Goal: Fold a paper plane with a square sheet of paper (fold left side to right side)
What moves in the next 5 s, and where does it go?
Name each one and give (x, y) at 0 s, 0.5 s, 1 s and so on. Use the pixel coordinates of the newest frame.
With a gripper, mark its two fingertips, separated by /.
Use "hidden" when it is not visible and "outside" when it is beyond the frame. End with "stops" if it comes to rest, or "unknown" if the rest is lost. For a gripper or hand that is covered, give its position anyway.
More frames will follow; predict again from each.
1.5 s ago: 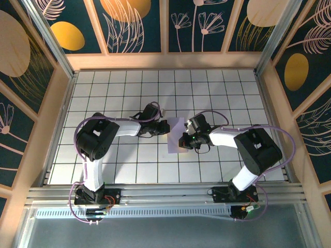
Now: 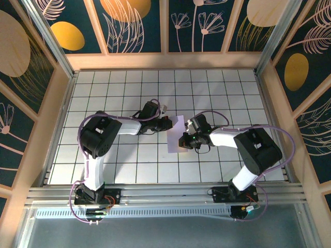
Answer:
robot's left gripper: (172, 126)/(172, 126) (171, 125)/(171, 125) (169, 119)/(169, 119) (167, 115)/(167, 115) (165, 123)/(165, 123) (170, 134)/(170, 134) stops
robot's right gripper: (180, 146)/(180, 146) (180, 146)/(180, 146) (180, 146)/(180, 146) (180, 146)/(180, 146) (179, 146)/(179, 146) (179, 146)/(179, 146) (181, 139)/(185, 141) (188, 148)/(193, 150) (186, 152)/(189, 153) (184, 149)/(187, 151) (184, 148)/(187, 150)

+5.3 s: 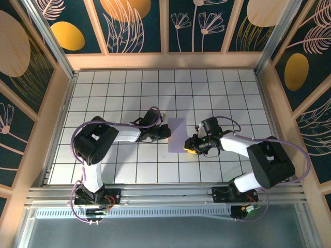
robot's left gripper: (170, 134)/(170, 134) (170, 134)/(170, 134) (170, 134)/(170, 134) (166, 134)/(170, 133) (175, 142)/(183, 146) (182, 146)/(192, 155) (184, 149)/(184, 149) (184, 144)/(184, 144) (181, 145)/(181, 145) (183, 145)/(183, 145) (180, 143)/(180, 143)
robot's right gripper: (184, 148)/(187, 150) (183, 145)/(186, 147) (182, 132)/(185, 134) (184, 133)/(184, 133) (184, 132)/(184, 132) (184, 132)/(184, 132) (185, 133)/(185, 133) (190, 119)/(193, 121) (196, 140)/(196, 140) (188, 149)/(188, 149) (189, 151)/(189, 151)

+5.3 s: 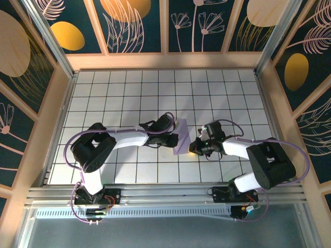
robot's left gripper: (176, 142)/(176, 142) (174, 141)/(174, 141) (174, 142)/(174, 142) (174, 142)/(174, 142) (174, 142)/(174, 142) (174, 141)/(174, 141) (174, 141)/(174, 141) (174, 141)/(174, 141) (174, 141)/(174, 141) (174, 141)/(175, 141) (171, 132)/(174, 133)
robot's right gripper: (189, 151)/(189, 151) (189, 151)/(189, 151) (189, 151)/(189, 151) (189, 151)/(189, 151) (189, 151)/(189, 151) (188, 150)/(188, 150) (180, 141)/(180, 141) (180, 142)/(180, 142) stops

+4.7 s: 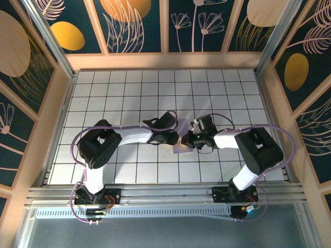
robot's left gripper: (172, 139)/(175, 140) (172, 137)/(174, 138) (179, 149)/(180, 149) (178, 151)/(179, 151) stops
robot's right gripper: (181, 143)/(181, 143) (181, 143)/(181, 143) (181, 143)/(181, 143) (181, 143)/(181, 143) (181, 143)/(181, 143) (181, 143)/(181, 143) (181, 143)/(181, 143) (179, 142)/(179, 142) (179, 144)/(179, 144) (184, 137)/(184, 137) (191, 129)/(191, 129)

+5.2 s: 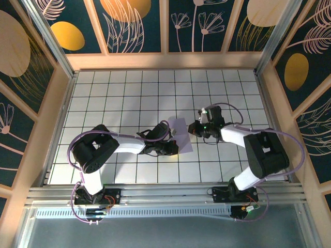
robot's left gripper: (177, 152)/(177, 152) (177, 152)/(177, 152) (178, 150)/(178, 150) (179, 148)/(179, 148) (179, 148)/(179, 148) (179, 148)/(179, 148) (178, 148)/(178, 148) (178, 147)/(178, 147) (178, 147)/(178, 147) (179, 145)/(179, 145) (181, 145)/(181, 145)
robot's right gripper: (188, 130)/(188, 131) (181, 139)/(181, 139) (182, 139)/(182, 139) (182, 139)/(182, 139) (182, 139)/(182, 139) (180, 141)/(180, 141) (181, 141)/(181, 141) (190, 134)/(190, 134) (184, 137)/(184, 137) stops

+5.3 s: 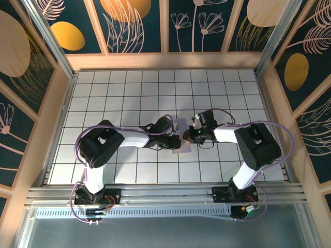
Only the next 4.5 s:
robot's left gripper: (180, 146)/(180, 146) (177, 149)/(177, 149) (175, 151)/(175, 151) (174, 153)/(174, 153) (169, 155)/(169, 155) (166, 137)/(172, 137) (171, 138)/(174, 137) (174, 137)/(175, 137) (173, 134)/(173, 134) (173, 134)/(173, 134)
robot's right gripper: (183, 139)/(183, 139) (184, 139)/(184, 139) (184, 139)/(184, 139) (184, 139)/(184, 139) (185, 137)/(185, 137) (190, 124)/(197, 128) (192, 127)/(200, 130) (191, 128)/(199, 132) (183, 134)/(189, 138) (180, 132)/(185, 136)

